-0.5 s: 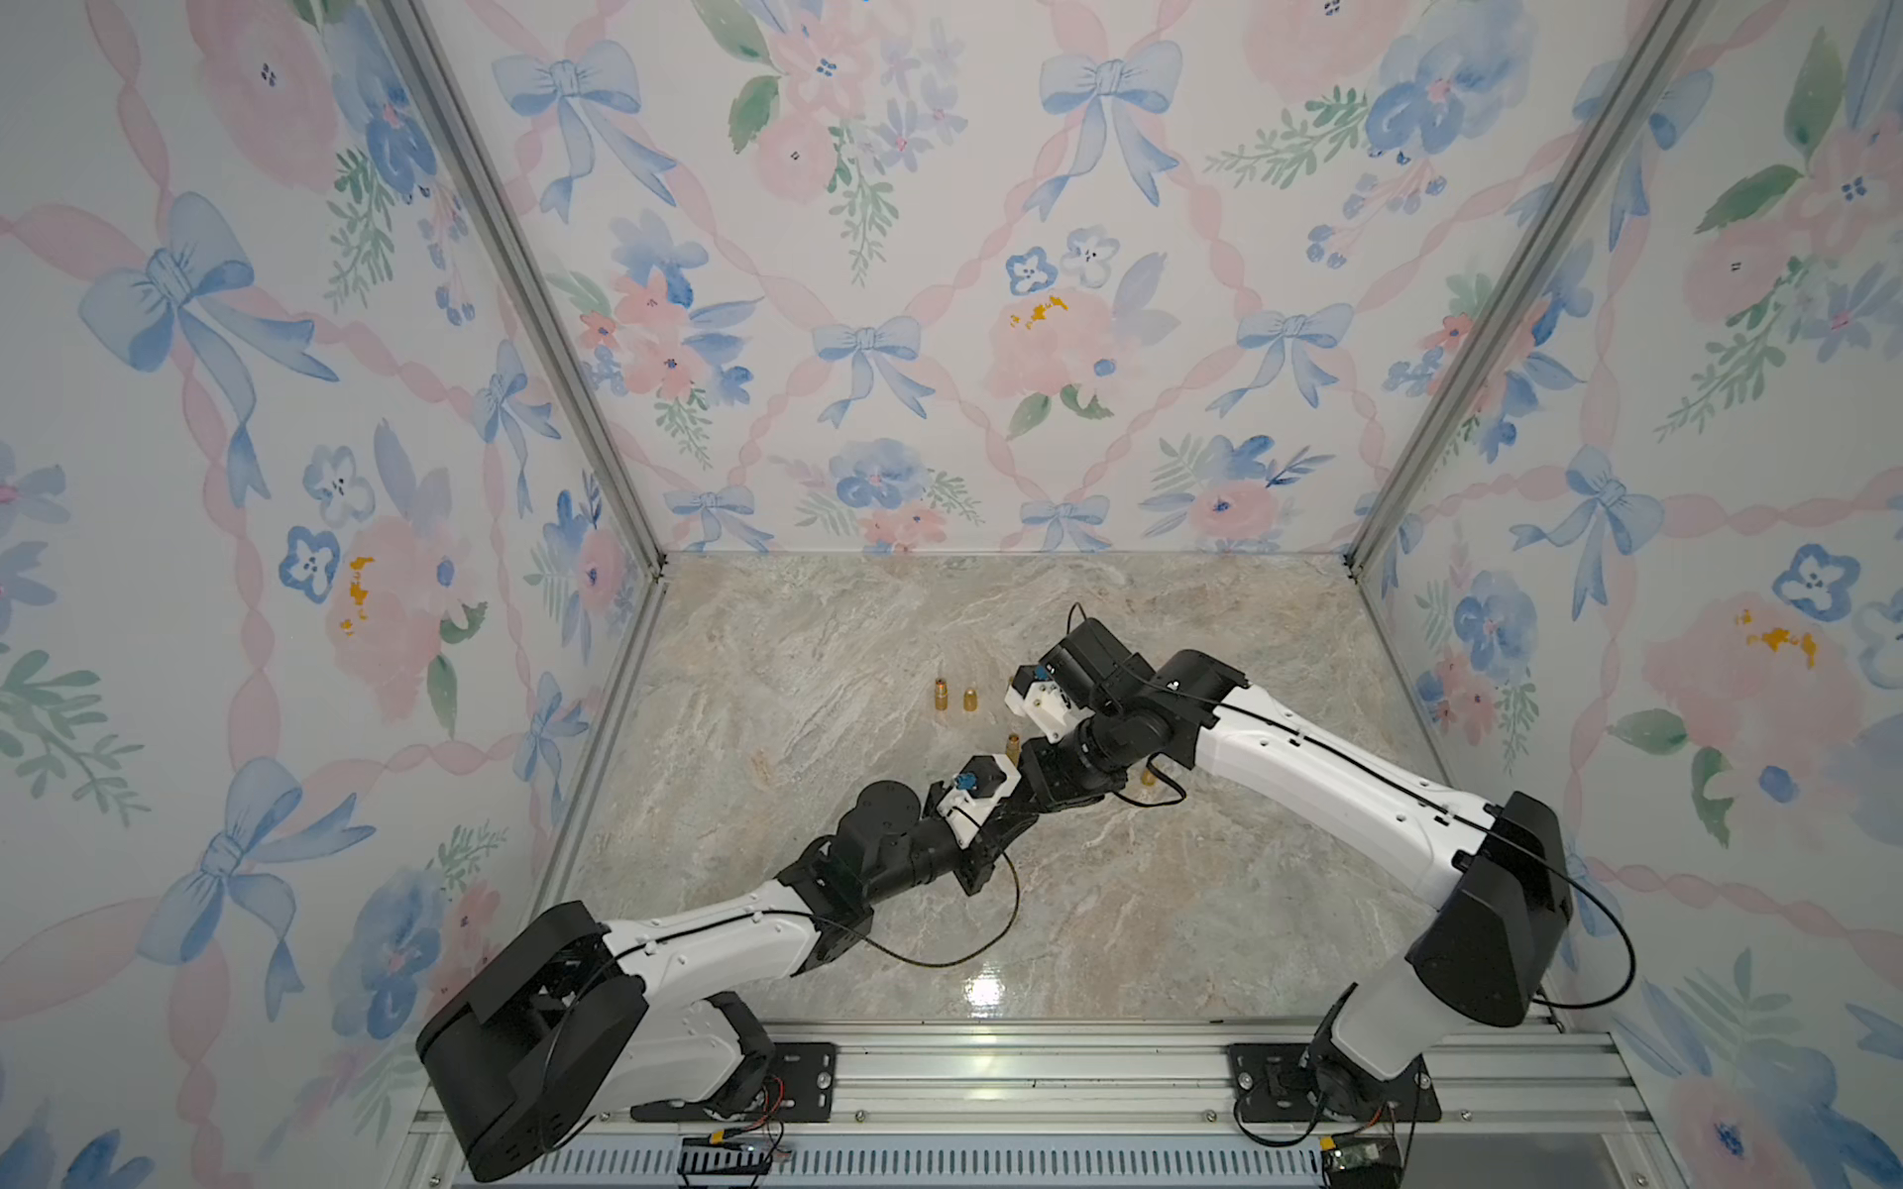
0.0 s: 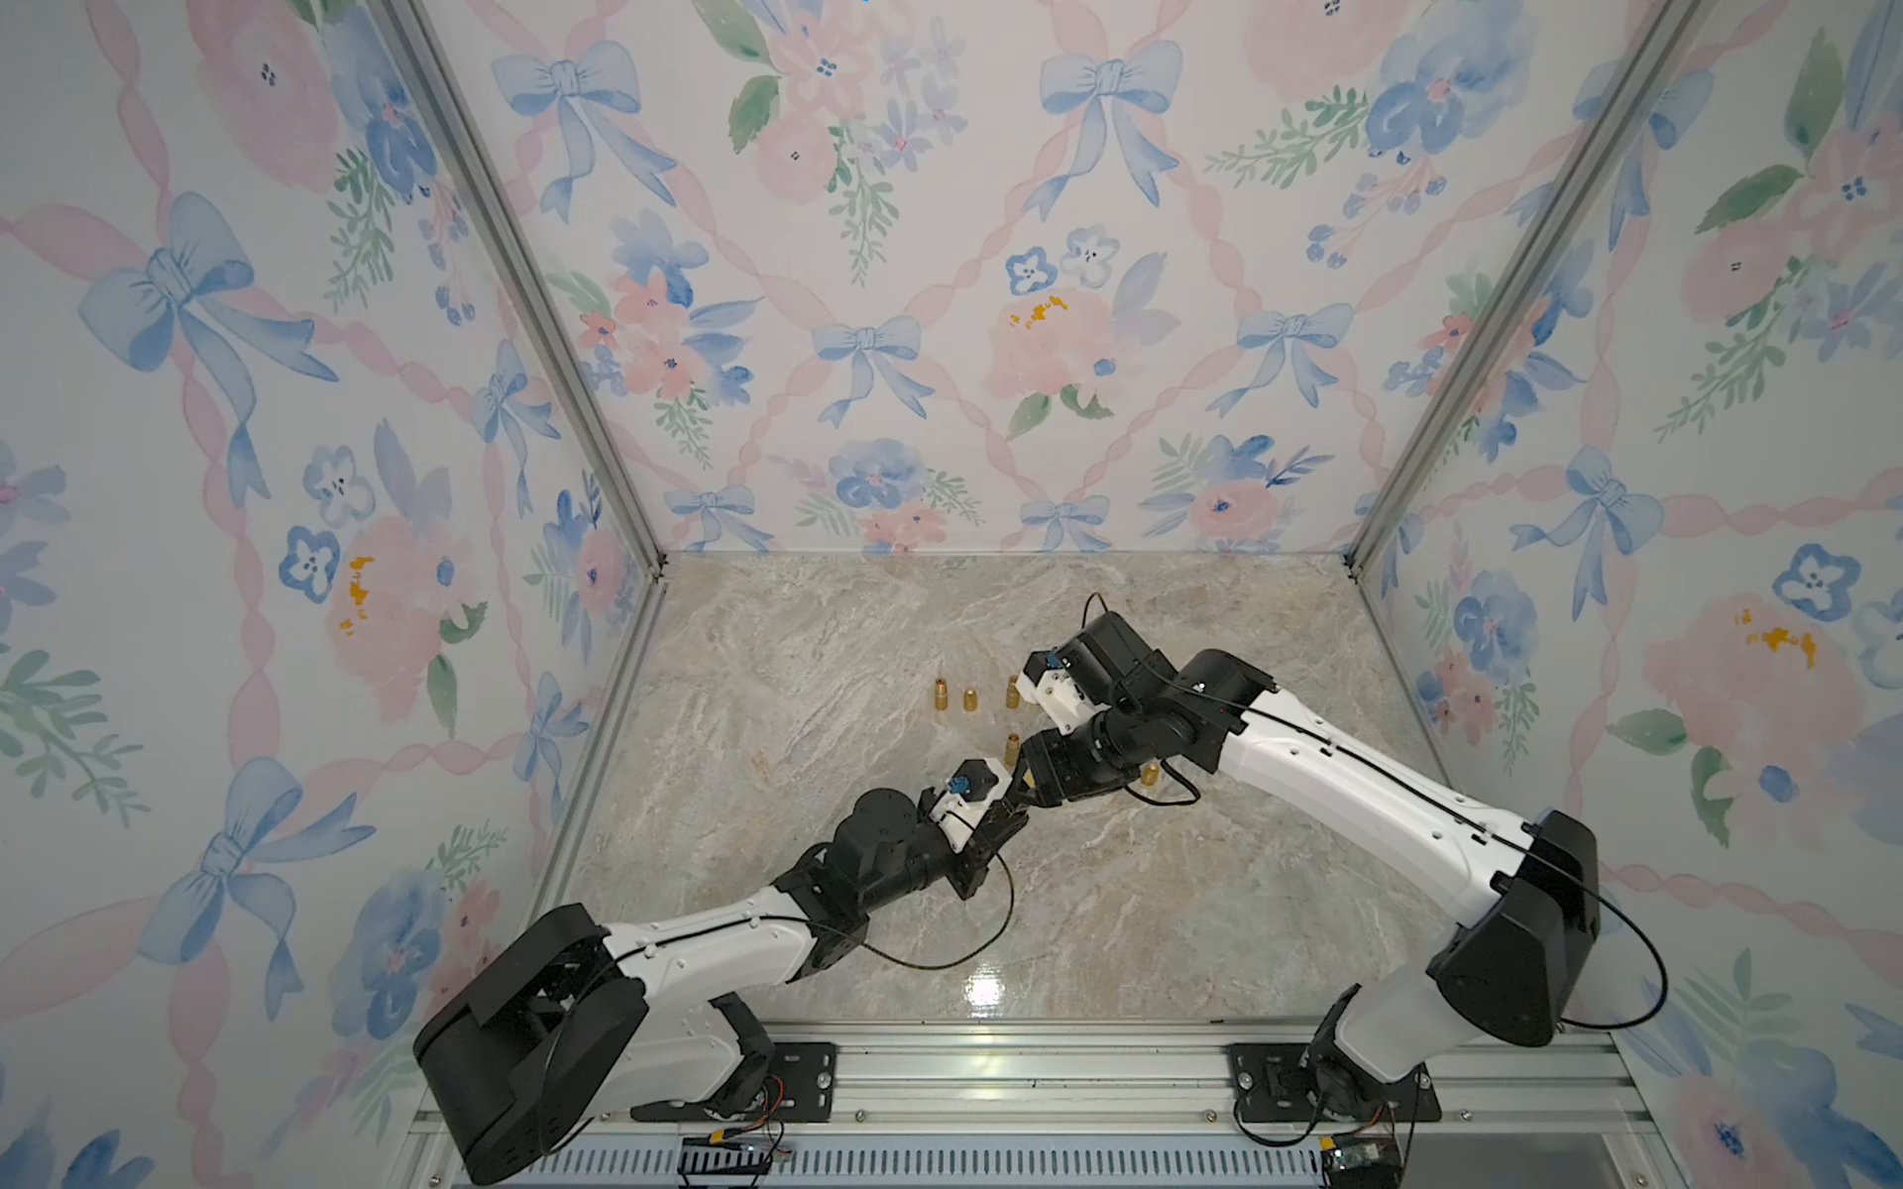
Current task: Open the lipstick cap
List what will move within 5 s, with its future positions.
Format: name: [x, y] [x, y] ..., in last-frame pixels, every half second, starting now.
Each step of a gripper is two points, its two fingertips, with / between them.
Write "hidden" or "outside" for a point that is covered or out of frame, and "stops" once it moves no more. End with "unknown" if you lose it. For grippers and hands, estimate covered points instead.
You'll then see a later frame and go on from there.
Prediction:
gold lipstick body: [1011, 800] [1010, 798] [1008, 797] [1008, 794] [1002, 800] [978, 785] [953, 776] [943, 776] [937, 776] [948, 782] [960, 788]
black and gold lipstick cap: [1029, 779] [1028, 778] [1026, 776] [1026, 773] [1053, 737] hidden hidden hidden hidden hidden hidden
robot's left gripper: [1013, 805]/[1025, 819] [1013, 802]/[1025, 817] [1014, 801]/[1025, 816] [1019, 786]/[1030, 801] [997, 803]/[1009, 817] [972, 787]/[985, 800] [947, 778]/[961, 790] [939, 777]/[953, 788] [936, 776]/[951, 787] [946, 787]/[960, 798] [968, 788]/[981, 801]
robot's right gripper: [1012, 792]/[1047, 784] [1011, 786]/[1032, 781] [1014, 783]/[1028, 780] [1021, 766]/[1035, 763] [1049, 732]/[1063, 730] [1030, 778]/[1045, 775] [1003, 806]/[1018, 802] [994, 817]/[1009, 812] [987, 819]/[1016, 808] [990, 778]/[1032, 766] [972, 786]/[1013, 775]

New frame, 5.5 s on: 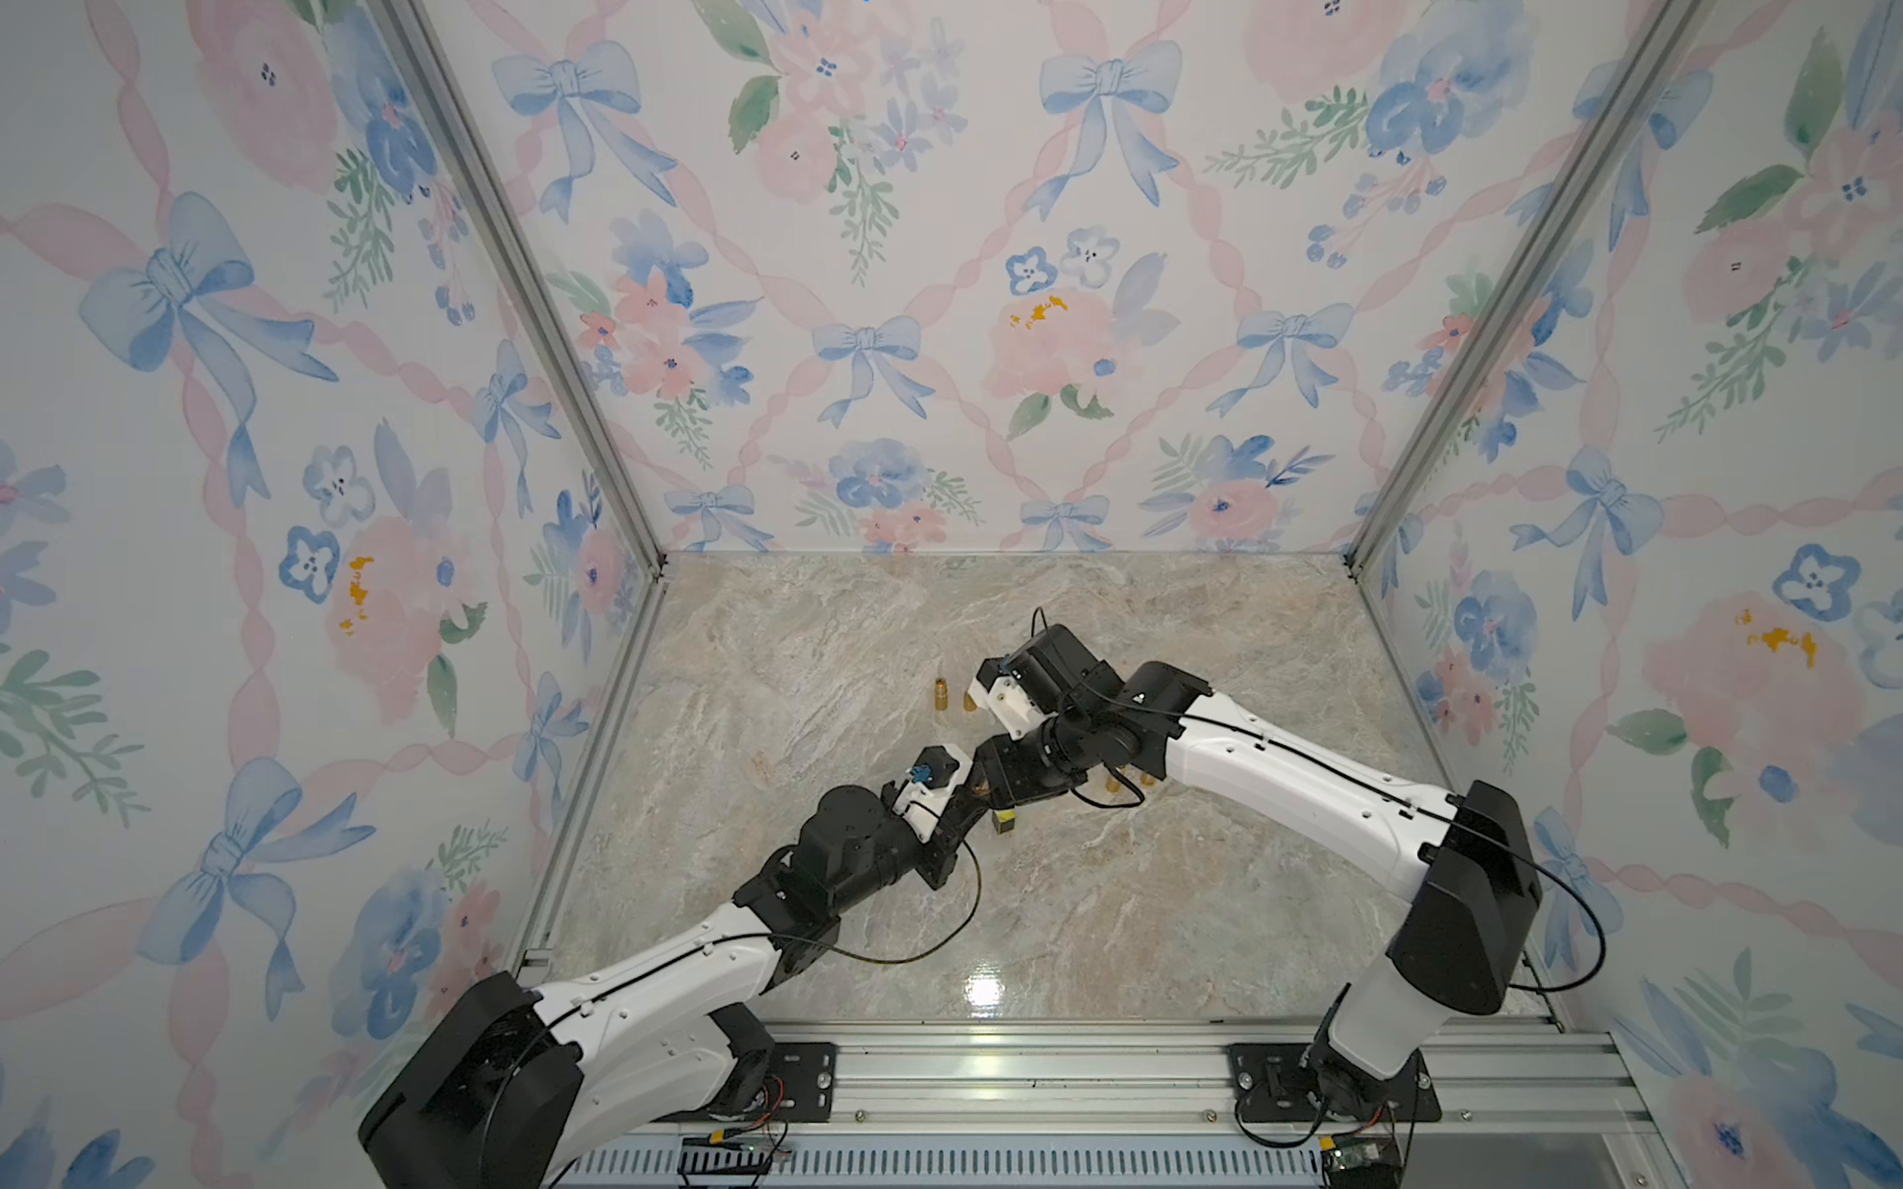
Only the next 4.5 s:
robot's left gripper: [974, 790]/[987, 803] [975, 788]/[987, 801] [958, 768]/[999, 808] [893, 770]/[962, 806] [848, 772]/[922, 789] [837, 775]/[911, 787] [826, 773]/[902, 781] [727, 738]/[807, 711] [696, 758]/[773, 735] [735, 735]/[812, 728]
robot's right gripper: [966, 795]/[995, 789] [964, 793]/[979, 790] [971, 776]/[985, 773] [977, 762]/[992, 758] [956, 798]/[970, 791] [946, 808]/[962, 800] [928, 801]/[975, 778] [1135, 664]/[1214, 668] [1268, 725]/[1345, 746] [1235, 722]/[1309, 731]

